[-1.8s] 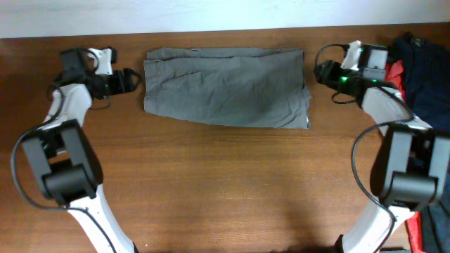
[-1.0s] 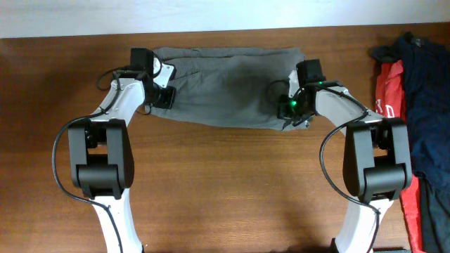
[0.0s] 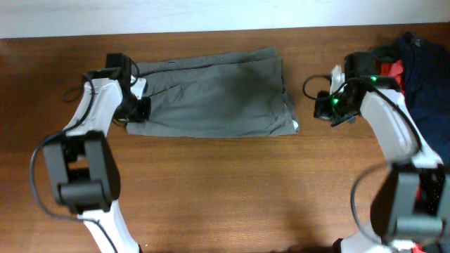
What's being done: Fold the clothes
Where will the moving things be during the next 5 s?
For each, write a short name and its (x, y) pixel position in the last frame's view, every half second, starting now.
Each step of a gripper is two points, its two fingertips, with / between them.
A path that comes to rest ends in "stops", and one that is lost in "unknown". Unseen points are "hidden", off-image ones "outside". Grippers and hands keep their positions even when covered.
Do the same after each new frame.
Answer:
gray shorts: (214, 96) (214, 96) (223, 95) (237, 99) (240, 100) (242, 100) (249, 103) (227, 103) (193, 97) (181, 99) (179, 103)
robot's left gripper: (138, 116)/(144, 117) (165, 87)/(170, 87) (161, 102)/(166, 102) (152, 106)/(159, 106) (139, 99)/(160, 95) (159, 95)/(172, 93) (178, 102)/(178, 102) (127, 88)/(127, 88) (146, 80)/(146, 80) (88, 90)/(105, 86) (75, 122)/(98, 104)
robot's right gripper: (314, 109)/(314, 109) (244, 87)/(244, 87) (270, 93)/(270, 93) (300, 106)/(301, 106) (303, 83)/(312, 83) (297, 84)/(304, 84) stops

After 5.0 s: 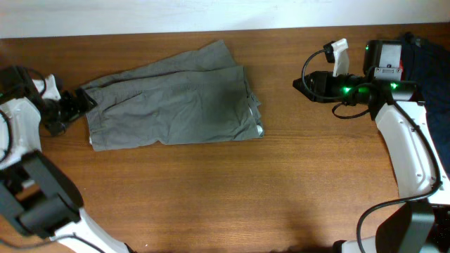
gray shorts: (179, 103) (179, 103) (188, 100) (181, 103) (143, 106) (159, 111) (163, 112) (163, 112) (163, 112) (164, 112) (169, 115)
robot's left gripper: (75, 122)/(98, 104) (88, 120)/(106, 105) (110, 107)/(113, 105) (101, 108)/(101, 108) (110, 64)/(110, 64) (159, 79)/(160, 79) (169, 75)/(188, 82) (133, 78)/(152, 79) (140, 101)/(147, 100) (185, 107)/(189, 106) (180, 110)/(184, 110)
robot's right gripper: (295, 84)/(301, 84) (295, 86)/(301, 86) (295, 86)/(301, 86) (295, 86)/(301, 86) (295, 86)/(301, 86) (294, 86)/(301, 86) (294, 86)/(301, 86) (293, 86)/(302, 87) (279, 101)/(283, 101) (268, 104)/(269, 104) (270, 105)/(271, 105)

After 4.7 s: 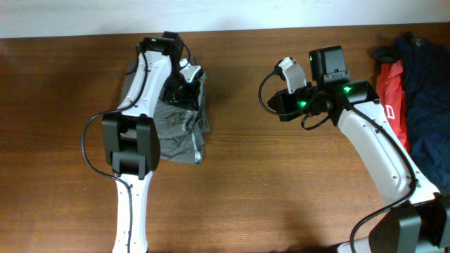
gray shorts: (164, 112) (172, 117) (180, 122) (187, 126) (189, 124) (190, 123) (190, 123) (188, 124) (153, 123) (96, 120) (91, 122)
robot's left gripper: (194, 108)/(198, 108) (157, 99)/(166, 98) (173, 120)/(180, 120) (206, 128)/(215, 129) (162, 109)/(174, 113) (132, 97)/(146, 103) (150, 85)/(163, 98) (162, 104)/(162, 104) (104, 122)/(104, 122) (62, 141)/(63, 140) (46, 128)/(62, 116)
robot's right gripper: (270, 104)/(270, 104) (270, 106)/(271, 105) (276, 103)/(280, 103) (283, 102)/(288, 103) (282, 102)/(289, 103) (283, 104)/(289, 104) (283, 104)/(289, 105) (283, 104)/(289, 105) (283, 104)/(289, 105) (283, 104)/(288, 105) (280, 102)/(294, 103)

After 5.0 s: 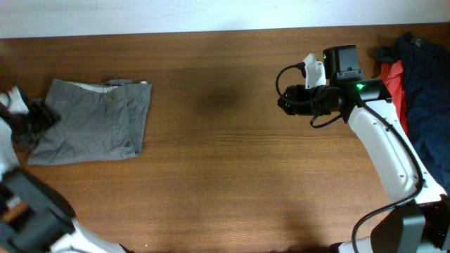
robot's left gripper: (46, 128)/(62, 116) (88, 99)/(130, 103) (95, 113)/(138, 119) (95, 113)/(138, 119) (95, 113)/(138, 119) (95, 113)/(138, 119) (95, 113)/(138, 119) (95, 113)/(138, 119) (85, 95)/(132, 104) (105, 141)/(148, 149) (114, 147)/(157, 156)
robot's right gripper: (280, 102)/(294, 103) (307, 80)/(332, 74) (304, 99)/(341, 87) (312, 108)/(351, 99) (321, 140)/(362, 132) (311, 172)/(348, 164) (306, 171)/(341, 164) stops

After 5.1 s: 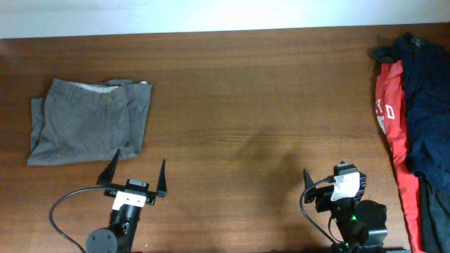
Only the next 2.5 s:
robot's left gripper: (120, 150)/(161, 159) (127, 157)/(165, 165) stops

